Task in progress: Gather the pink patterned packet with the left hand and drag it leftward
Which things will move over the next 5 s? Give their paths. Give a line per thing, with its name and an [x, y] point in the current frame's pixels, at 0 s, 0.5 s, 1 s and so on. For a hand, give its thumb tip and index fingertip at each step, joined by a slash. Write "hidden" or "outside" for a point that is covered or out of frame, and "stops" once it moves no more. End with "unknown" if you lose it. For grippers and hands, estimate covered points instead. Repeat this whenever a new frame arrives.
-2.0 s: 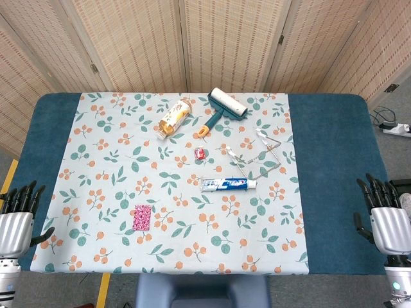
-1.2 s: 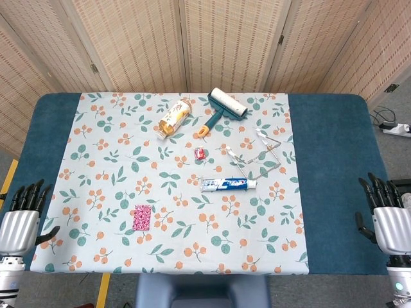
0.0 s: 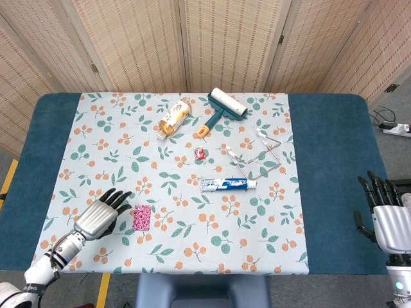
pink patterned card: [142, 218] [142, 218] [142, 218] [140, 217] [118, 215] hidden [105, 216] stops
pink patterned card: hidden hidden hidden hidden [134, 217] [134, 217] [134, 217] [129, 216] [121, 215] stops
left robot hand: [116, 218]/[132, 207] [131, 223]/[145, 212] [135, 227]/[147, 215] [132, 227]/[144, 216] [111, 227]/[121, 213] [109, 225]/[119, 212] [125, 229]/[136, 215] [124, 228]/[135, 214] [117, 228]/[127, 213] [122, 228]/[131, 209] [136, 235]/[143, 205]
right robot hand: [356, 211]/[359, 177] [355, 211]/[358, 177] [355, 212]/[358, 178] [355, 212]/[358, 178] [358, 212]/[361, 178] [360, 213]/[363, 179] [362, 214]/[366, 181] [362, 214]/[367, 181] [363, 215]/[368, 181] stops

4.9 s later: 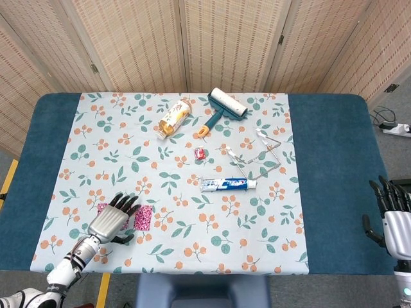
pink patterned card: [142, 218] [142, 218] [142, 218] [142, 218] [139, 217] [112, 211] [105, 213] [103, 214] [103, 215] [107, 216] [114, 216]
left robot hand: [134, 235]/[141, 205] [142, 232]/[148, 203] [141, 232]/[148, 203] [139, 231]/[146, 203] [136, 228]/[142, 203] [109, 223]/[114, 194] [102, 226]/[107, 198] [101, 227]/[106, 199] [101, 228]/[105, 200] [103, 229]/[108, 199] [112, 230]/[121, 198]

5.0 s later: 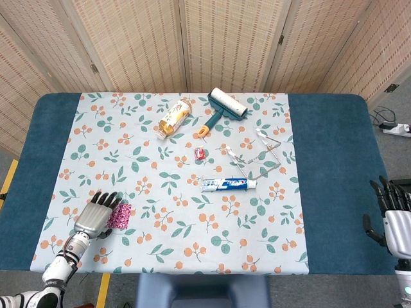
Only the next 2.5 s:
pink patterned card: [114, 216] [119, 216] [120, 216] [124, 218] [118, 216] [107, 214]
left robot hand: [112, 230]/[121, 198] [118, 230]/[127, 201] [119, 229]/[127, 201] [120, 230]/[129, 204] [113, 228]/[121, 201] [101, 227]/[108, 199]

